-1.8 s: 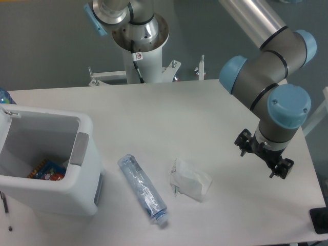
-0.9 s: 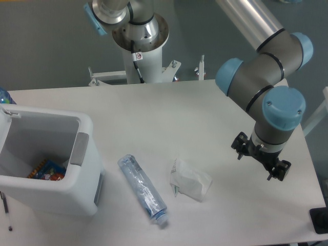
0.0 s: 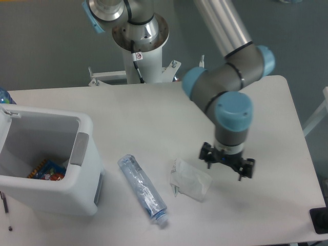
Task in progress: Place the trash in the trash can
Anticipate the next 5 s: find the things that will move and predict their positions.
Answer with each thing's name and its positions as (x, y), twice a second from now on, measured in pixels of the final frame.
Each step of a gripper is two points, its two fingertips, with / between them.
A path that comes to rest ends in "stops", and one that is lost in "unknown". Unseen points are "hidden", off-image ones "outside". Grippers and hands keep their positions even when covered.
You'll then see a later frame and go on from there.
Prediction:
white crumpled wrapper: (190, 180) (190, 180) (191, 183) (194, 192) (194, 195) (196, 199) (200, 199) (202, 198) (182, 190) (157, 179) (112, 161)
gripper: (243, 178)/(214, 166) (211, 176)/(184, 167) (200, 185)/(178, 181) (196, 186)/(184, 184) (195, 187)/(187, 185) (189, 188)/(188, 188) (190, 188)/(190, 188) (196, 183)/(196, 183) (183, 178)/(183, 178) (148, 163)/(148, 163) (102, 140)/(102, 140)

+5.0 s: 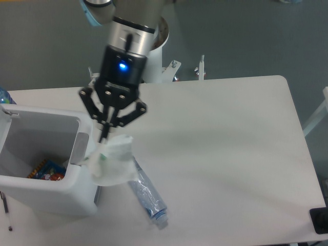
white crumpled wrapper: (112, 161) (64, 147) (59, 162) (56, 168) stops
gripper: (102, 140)/(102, 140) (55, 125)/(53, 124) (63, 130)/(33, 118) (95, 153)/(60, 142) (177, 173)/(137, 168) (202, 187)/(166, 189) (208, 190)/(176, 195) (197, 204)/(166, 210) (188, 209)/(158, 218) (182, 216)/(153, 226) (176, 215)/(151, 224)

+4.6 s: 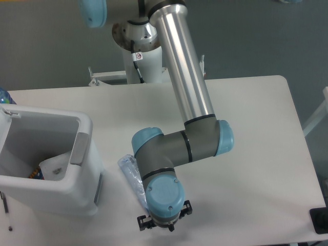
clear plastic bottle: (143, 189) (143, 189) (143, 189) (143, 189) hidden hidden (180, 192) (179, 189) (164, 183) (135, 177) (92, 170)
gripper: (179, 216)/(151, 226) (175, 216)/(151, 225) (174, 218)/(154, 226) (171, 218)/(157, 224) (164, 220)/(163, 220) (177, 221)/(176, 221) (197, 236)/(196, 236) (201, 225)/(201, 225) (203, 218)/(203, 218) (170, 201)/(170, 201) (61, 181)/(60, 181)

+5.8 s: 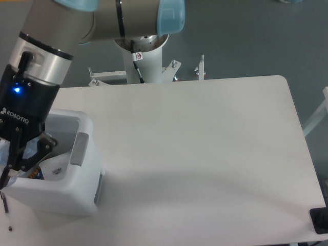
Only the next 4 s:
white crumpled wrapper: (55, 168) (55, 168) (54, 170) (52, 173) stops
clear plastic bottle: (15, 156) (28, 160) (44, 166) (55, 169) (59, 170) stops
gripper: outside (6, 189)/outside (26, 194)/outside (66, 196)/(17, 180) (177, 198)/(130, 194) (240, 193)/(200, 195) (262, 190)/(225, 191) (277, 174)/(241, 170) (277, 157)/(244, 146)

